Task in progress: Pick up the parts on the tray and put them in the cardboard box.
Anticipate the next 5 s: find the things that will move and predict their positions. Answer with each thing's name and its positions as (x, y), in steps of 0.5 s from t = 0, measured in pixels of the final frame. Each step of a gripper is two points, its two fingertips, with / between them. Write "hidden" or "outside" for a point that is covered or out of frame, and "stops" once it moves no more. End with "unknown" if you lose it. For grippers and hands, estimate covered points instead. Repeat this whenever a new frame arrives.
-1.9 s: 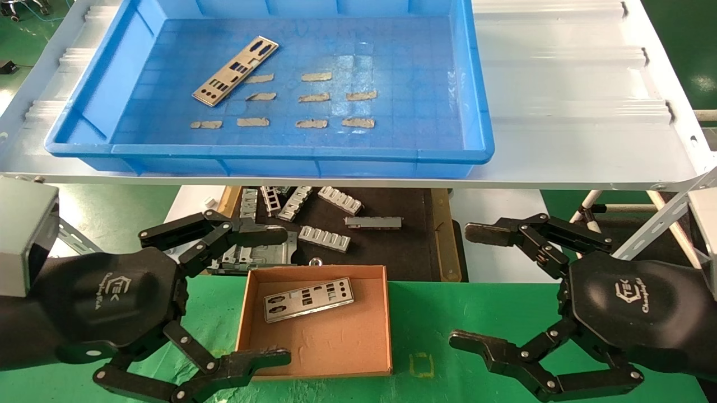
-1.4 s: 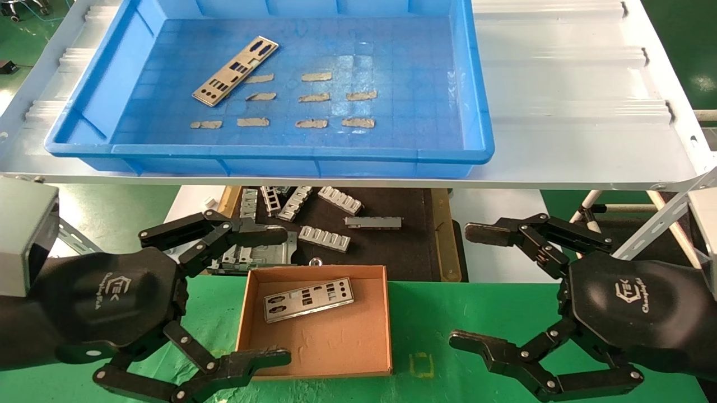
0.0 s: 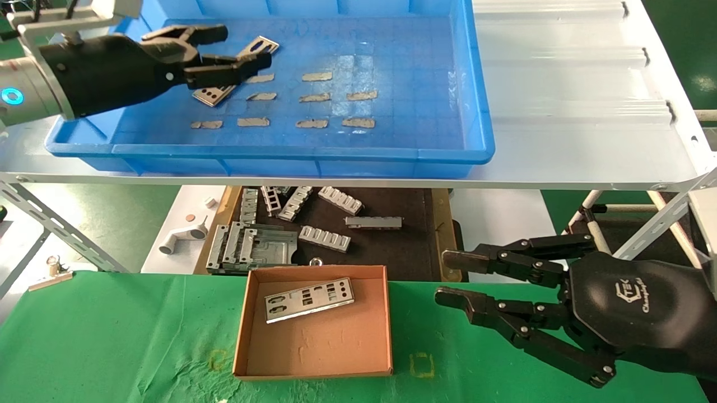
silver metal I/O plate: (235, 71) (235, 71) (236, 71) (239, 73) (244, 52) (250, 62) (280, 188) (301, 297) (304, 302) (307, 294) (306, 293)
left gripper: (226, 32)/(271, 59) (224, 42)/(267, 68) (226, 49)/(264, 72) (236, 54)/(262, 68) (243, 31)/(265, 47) (255, 35)/(271, 62) (292, 163)/(297, 204) (315, 274)/(321, 309) (311, 289)/(319, 315) (317, 275)/(326, 300) (314, 272)/(323, 300)
right gripper: (443, 259)/(436, 296) (441, 267)/(437, 286) (440, 272)/(438, 280) stops

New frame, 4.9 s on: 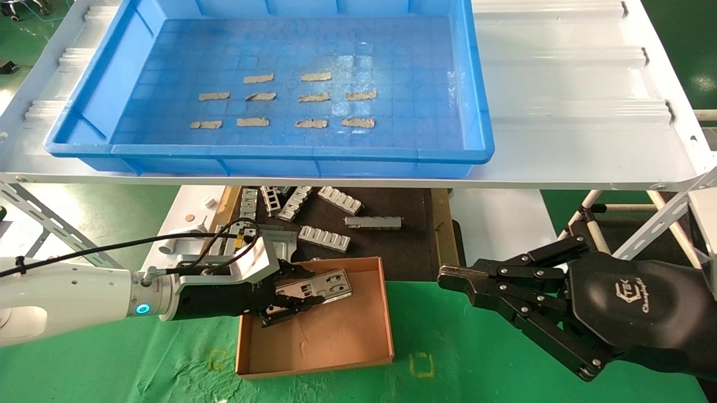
left gripper: (315, 274)/(324, 299) (309, 264)/(322, 305) (307, 246)/(323, 298) (304, 230)/(324, 293) (298, 224)/(317, 297) (293, 225)/(305, 320) (290, 234)/(297, 345) (288, 244)/(288, 371) stops
right gripper: (440, 272)/(438, 280) (440, 272)/(438, 280) (441, 268)/(437, 285) (443, 261)/(437, 294) (452, 244)/(439, 316) (462, 234)/(446, 333) (464, 233)/(448, 336) stops

